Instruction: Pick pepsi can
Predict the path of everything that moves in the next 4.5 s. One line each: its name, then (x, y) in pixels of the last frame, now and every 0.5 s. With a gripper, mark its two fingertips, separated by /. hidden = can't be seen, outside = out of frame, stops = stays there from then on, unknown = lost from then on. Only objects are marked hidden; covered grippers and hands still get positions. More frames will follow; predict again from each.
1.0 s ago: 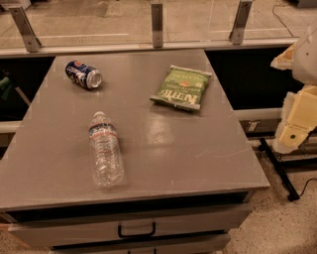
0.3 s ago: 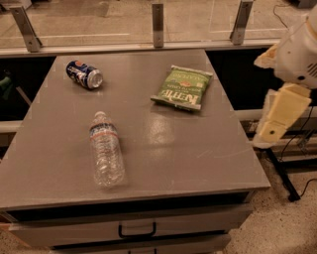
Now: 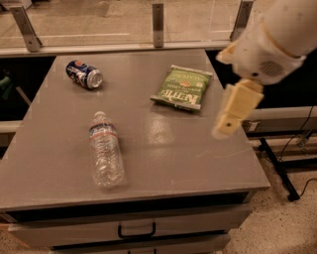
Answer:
blue Pepsi can: (84, 75) (84, 75) (84, 75) (84, 75) (84, 75) (84, 75) (84, 75) (82, 74) (81, 72) (79, 68)
robot gripper: (218, 135)/(217, 58) (165, 118)/(172, 41) (135, 105)/(146, 27) (118, 96)/(136, 34) (98, 87)/(120, 44) (85, 90)/(103, 54) (77, 94)/(94, 61) (77, 91)/(91, 64) (78, 83)/(87, 65) (79, 80)/(88, 62)

